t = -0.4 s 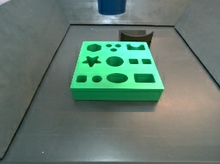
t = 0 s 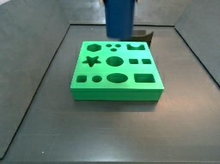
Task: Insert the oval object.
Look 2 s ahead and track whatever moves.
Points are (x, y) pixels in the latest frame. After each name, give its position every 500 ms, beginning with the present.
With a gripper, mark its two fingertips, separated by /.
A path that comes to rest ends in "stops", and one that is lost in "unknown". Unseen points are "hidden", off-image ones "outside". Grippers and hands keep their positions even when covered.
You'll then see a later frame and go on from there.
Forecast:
blue oval peg: (120, 13) (120, 39) (121, 57) (115, 64) (114, 71)
robot gripper: (103, 5)/(137, 3) (105, 38)/(135, 37) (107, 58)/(134, 58) (102, 63)/(127, 64) (101, 70)/(126, 72)

